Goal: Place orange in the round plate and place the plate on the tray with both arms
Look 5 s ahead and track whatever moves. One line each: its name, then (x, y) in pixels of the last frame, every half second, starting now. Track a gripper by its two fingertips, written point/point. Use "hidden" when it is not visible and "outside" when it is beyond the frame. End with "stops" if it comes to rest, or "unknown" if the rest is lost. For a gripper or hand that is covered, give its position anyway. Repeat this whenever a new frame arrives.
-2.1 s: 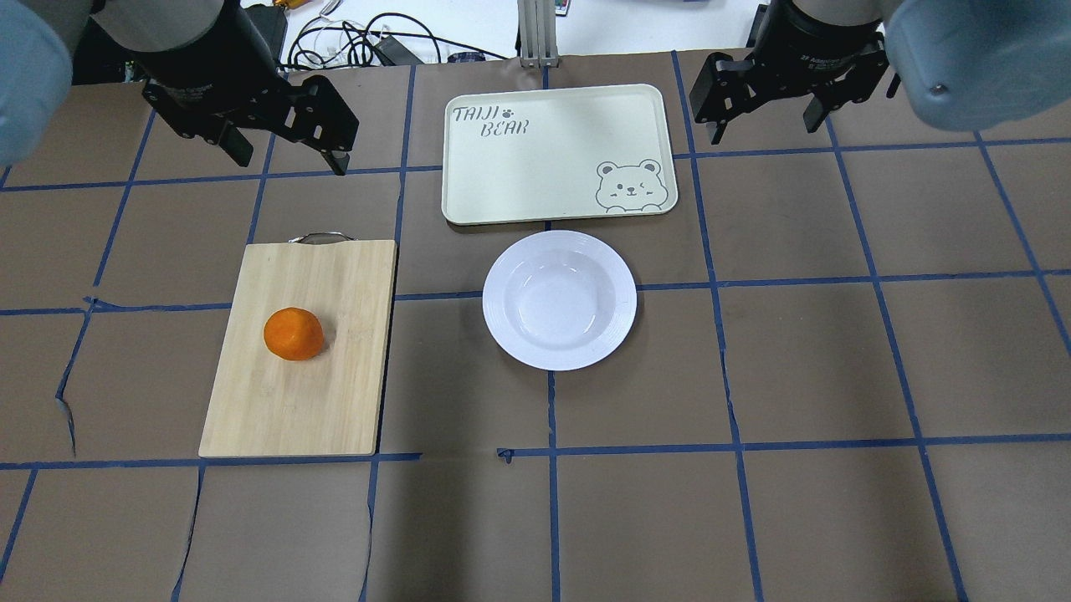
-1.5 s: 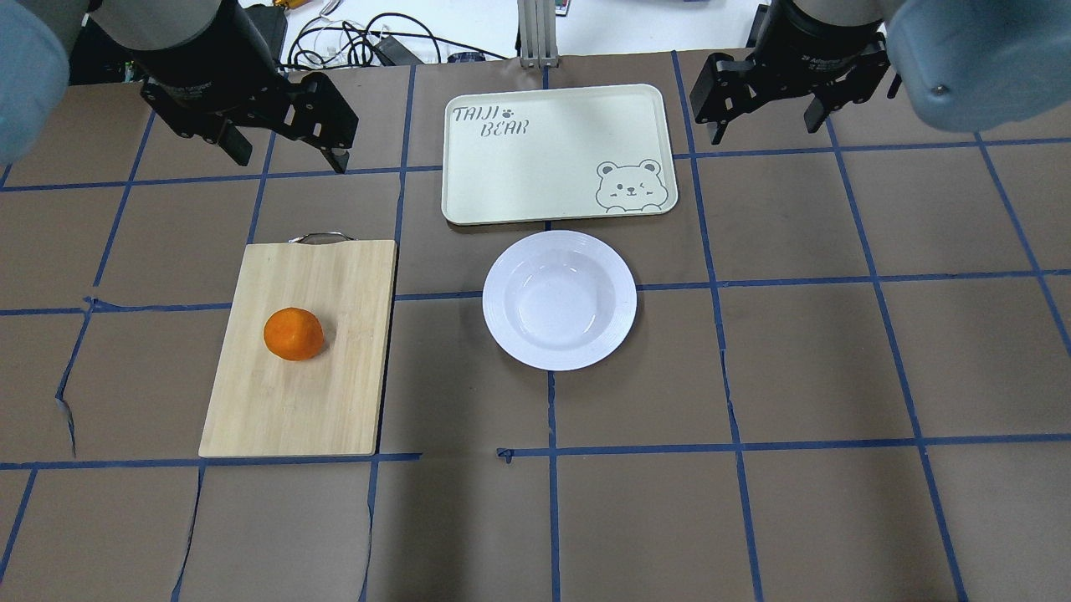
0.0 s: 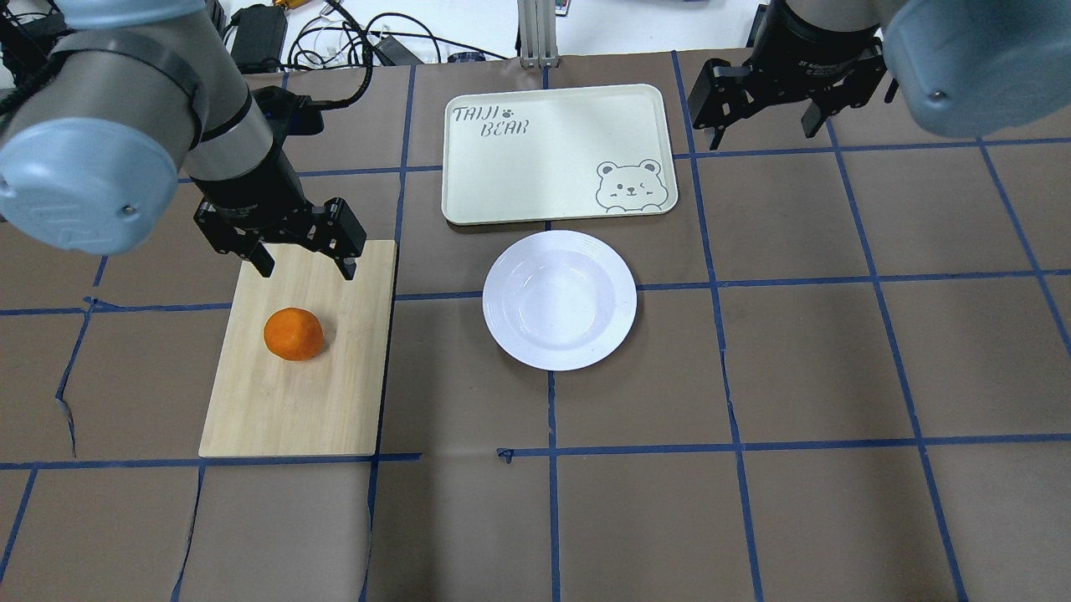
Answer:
orange: (295, 334) (295, 334) (295, 334) (293, 334) (319, 327) (383, 311) (447, 294) (508, 289) (546, 298) stops
robot's left gripper: (273, 270)/(349, 272) (264, 303)/(333, 302) (253, 320)/(318, 318) (260, 329)/(315, 331) (269, 321)/(314, 322) (323, 290)/(369, 284) (412, 286)/(459, 272) (489, 291)/(533, 274) (525, 305)/(569, 289) (518, 303)/(575, 282) (487, 268)/(549, 249)
robot's right gripper: (713, 142)/(801, 131) (716, 141)/(804, 131) (715, 140)/(804, 130) (714, 139)/(803, 129) (713, 139)/(801, 129) (713, 140)/(801, 130) (711, 142)/(799, 132) (712, 142)/(800, 132) (714, 143)/(802, 133) (724, 137)/(811, 130) (698, 160)/(773, 166)

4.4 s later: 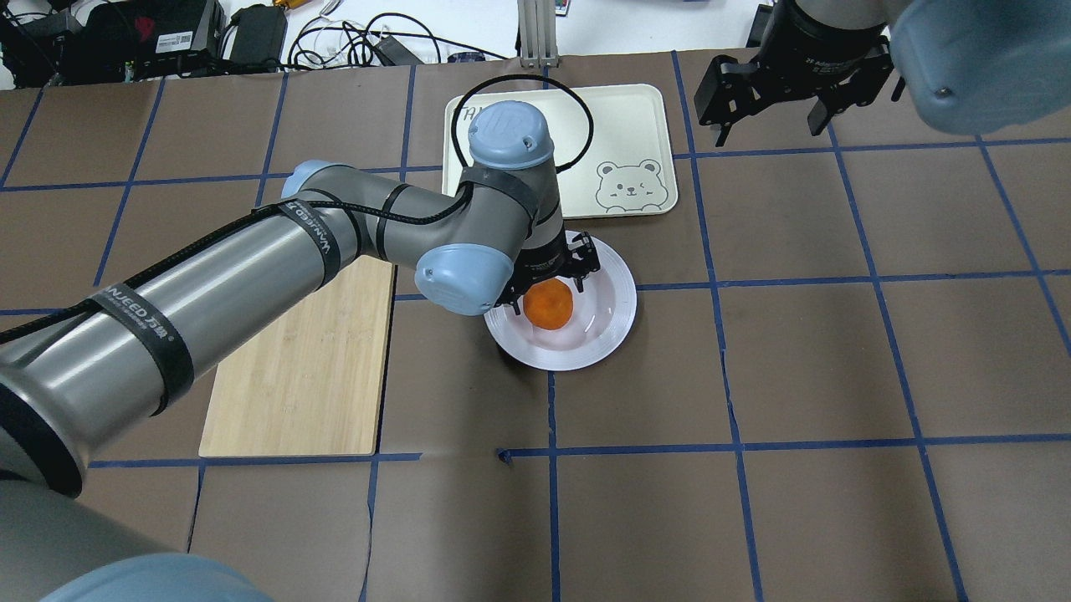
orange: (547, 303) (547, 303) (547, 303) (547, 303) (547, 303) (547, 303) (545, 303) (541, 303) (536, 254) (536, 199) (536, 151)
white round plate: (559, 299) (559, 299) (559, 299) (559, 299) (559, 299) (559, 299) (558, 298) (556, 296) (562, 253) (568, 203) (568, 159)
robot's left gripper: (521, 306)/(574, 286) (495, 274)/(557, 254) (457, 260)/(528, 245) (427, 239)/(510, 224) (374, 222)/(463, 214) (269, 199)/(355, 200) (255, 166)/(341, 168) (265, 110)/(352, 110) (233, 142)/(325, 145) (244, 170)/(335, 171) (246, 160)/(336, 154)
robot's right gripper: (720, 138)/(808, 130) (709, 152)/(786, 155) (660, 209)/(724, 219) (621, 282)/(676, 289) (600, 309)/(653, 313) (591, 312)/(639, 316) (592, 309)/(623, 314) (601, 300)/(606, 302) (605, 260)/(608, 261) (612, 213)/(615, 215) (608, 160)/(611, 161)

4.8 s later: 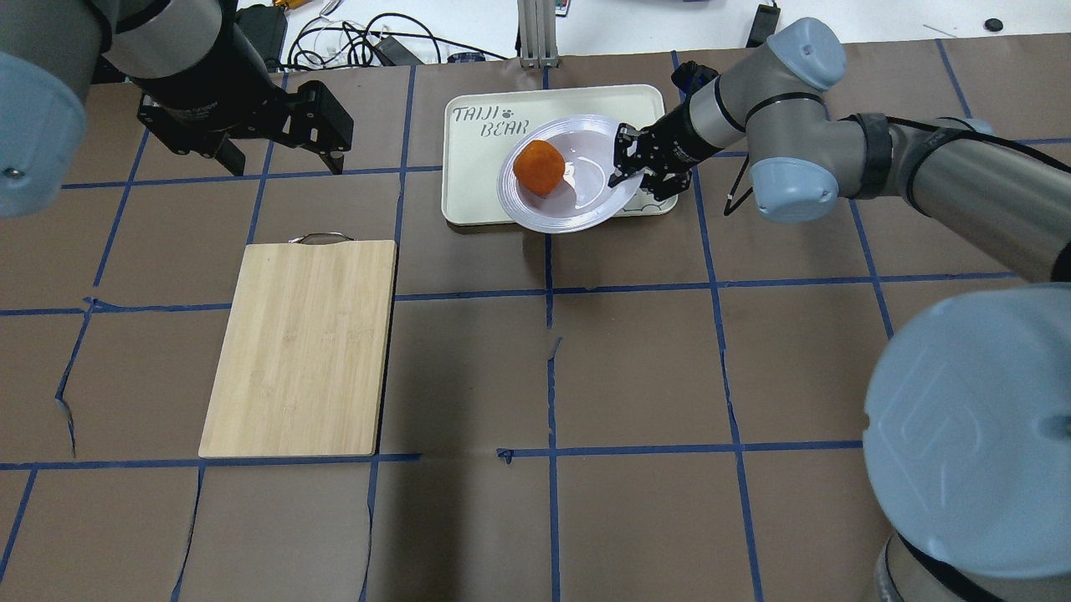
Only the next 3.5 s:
orange: (539, 166) (533, 129) stops
white round plate: (571, 172) (563, 137) stops
robot's right gripper: (612, 182)/(615, 184) (601, 143)/(604, 145) (599, 141)/(604, 145) (625, 123)/(650, 140) (697, 133)/(735, 144) (743, 140)/(798, 139) (746, 159)/(833, 150) (758, 167)/(847, 155)

